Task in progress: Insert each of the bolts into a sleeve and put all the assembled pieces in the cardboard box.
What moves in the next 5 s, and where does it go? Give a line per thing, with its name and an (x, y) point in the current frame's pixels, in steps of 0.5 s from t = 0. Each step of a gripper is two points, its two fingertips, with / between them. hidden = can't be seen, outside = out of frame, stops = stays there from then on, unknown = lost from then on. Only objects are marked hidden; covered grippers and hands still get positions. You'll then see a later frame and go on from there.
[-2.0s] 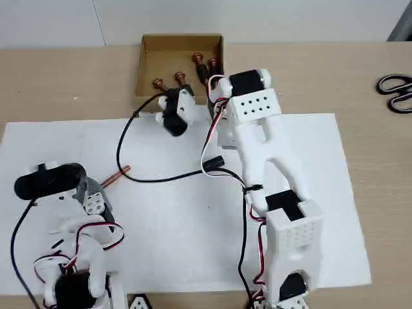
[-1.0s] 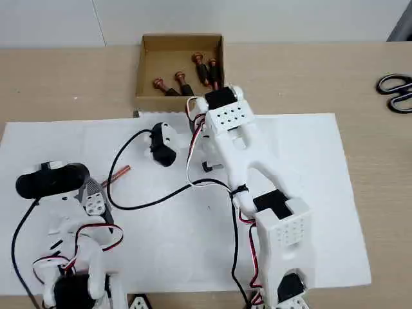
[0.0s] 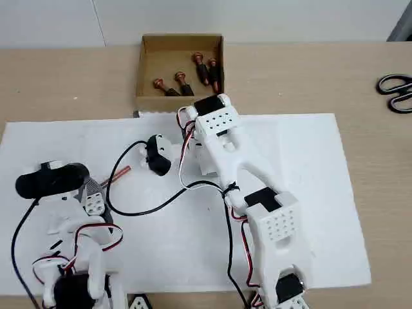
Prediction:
black sleeve: hidden hidden hidden (245, 145) (283, 155) (285, 180) (290, 193) (291, 192) stops
left gripper: (84, 176)/(89, 177) (84, 176)/(89, 177) (84, 176)/(89, 177) (80, 175)/(86, 176) (71, 164)/(77, 162) (61, 131)/(67, 129) (68, 155)/(74, 153) (76, 181)/(82, 180) (83, 188)/(90, 185) (92, 186)/(111, 171) (95, 187)/(117, 167)
right gripper: (213, 171)/(210, 155) (213, 170)/(210, 157) (213, 159)/(210, 148) (239, 146)/(248, 138) (277, 154)/(289, 150) (279, 178)/(290, 175) (284, 191)/(296, 188) (285, 190)/(297, 187) stops

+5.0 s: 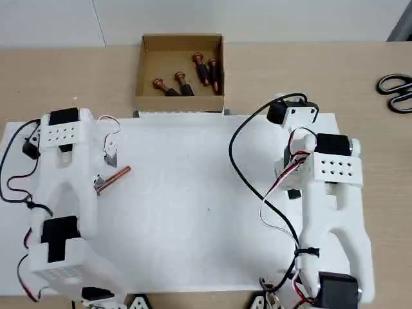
copper bolt: (111, 181) (111, 181) (109, 178) (111, 182) (111, 182) (119, 178) (121, 175) (120, 174) (120, 175) (120, 175) (117, 177)
black sleeve: (293, 189) (303, 191) (303, 191) (303, 191) (303, 191) (303, 191) (302, 195) stops
left gripper: (95, 187)/(117, 167) (99, 191)/(117, 173) (97, 190)/(115, 171) (99, 192)/(109, 185) (100, 195)/(118, 176) (111, 190)/(131, 170) (118, 180)/(144, 160) (121, 178)/(148, 156) (121, 183)/(145, 159) (120, 188)/(141, 162) (120, 191)/(135, 170)
right gripper: (286, 187)/(299, 184) (297, 188)/(309, 186) (297, 188)/(309, 186) (297, 188)/(309, 186) (297, 188)/(309, 186) (297, 188)/(309, 186) (295, 192)/(307, 190) stops

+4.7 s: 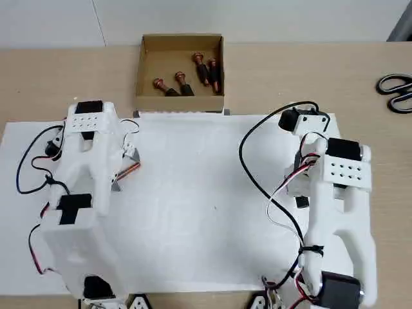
copper bolt: (120, 175) (115, 178) (109, 182) (111, 177) (113, 173) (115, 169) stops
left gripper: (120, 191)/(140, 164) (120, 191)/(132, 174) (119, 191)/(125, 185) (116, 188)/(126, 180) (114, 186)/(126, 174) (110, 182)/(126, 168) (103, 176)/(119, 162) (97, 178)/(111, 163) (98, 176)/(111, 162) (100, 173)/(110, 164) (101, 168)/(109, 163)

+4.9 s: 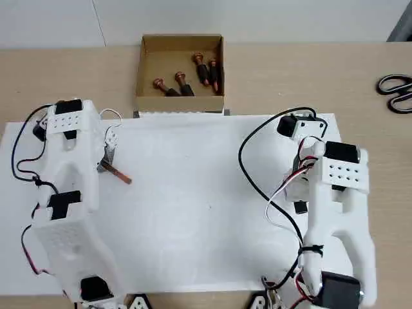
copper bolt: (113, 170) (112, 157) (110, 144) (119, 127) (119, 123) (117, 160) hidden (116, 160) (118, 143) (140, 150) (161, 157)
black sleeve: (299, 203) (299, 199) (299, 195) hidden hidden hidden hidden (235, 169) (218, 166) (213, 172) (208, 178)
left gripper: (101, 171)/(109, 166) (99, 157)/(108, 151) (98, 142)/(107, 137) (108, 120)/(118, 115) (111, 121)/(126, 118) (109, 158)/(125, 158) (110, 165)/(126, 164) (109, 158)/(123, 155) (109, 138)/(125, 134) (127, 144)/(143, 140) (145, 150)/(162, 145)
right gripper: (293, 200)/(305, 198) (293, 197)/(305, 194) (292, 193)/(305, 191) (287, 184)/(299, 180) (292, 184)/(305, 179) (295, 182)/(308, 177) (274, 174)/(287, 169) (228, 171)/(241, 164) (209, 165)/(224, 157) (204, 171)/(218, 162) (199, 176)/(213, 168)

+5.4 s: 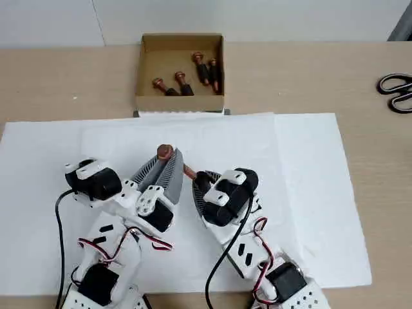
copper bolt: (178, 163) (184, 169) (189, 175) (189, 179) (186, 182) (185, 186) (186, 187) (187, 192) (189, 189) (187, 191) (200, 182)
black sleeve: (204, 182) (204, 183) (204, 184) (198, 187) (192, 190) (189, 192) (189, 192) (191, 194) (192, 193) (192, 193) (204, 185)
left gripper: (160, 155)/(177, 150) (167, 161)/(185, 157) (175, 167)/(192, 165) (178, 174)/(195, 173) (176, 179)/(192, 178) (175, 183)/(192, 182) (175, 182)/(197, 182) (177, 175)/(198, 181) (171, 169)/(179, 171) (162, 166)/(167, 167) (149, 166)/(154, 167)
right gripper: (195, 181)/(209, 172) (194, 182)/(206, 172) (193, 183)/(204, 173) (189, 186)/(199, 176) (184, 189)/(195, 179) (180, 191)/(192, 181) (180, 191)/(192, 181) (180, 192)/(191, 182) (180, 191)/(191, 179) (178, 192)/(191, 180) (191, 183)/(204, 172)

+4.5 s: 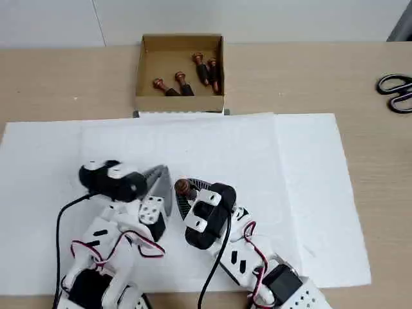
copper bolt: (187, 191) (200, 182) (213, 173) (227, 156) (236, 138) hidden hidden hidden (190, 80) stops
black sleeve: (192, 193) (204, 185) (216, 177) (229, 161) (237, 144) hidden hidden hidden (191, 80) stops
left gripper: (162, 166)/(167, 167) (149, 166)/(154, 167) (136, 167)/(141, 167) (128, 167)/(134, 167) stops
right gripper: (178, 192)/(191, 180) (191, 183)/(204, 172) (204, 175)/(218, 164) (217, 158)/(233, 149) (222, 124)/(237, 117) (213, 81)/(225, 76) (198, 75)/(210, 70) (187, 78)/(199, 74) (186, 76)/(205, 69) (191, 55)/(211, 48) (226, 53)/(243, 50)

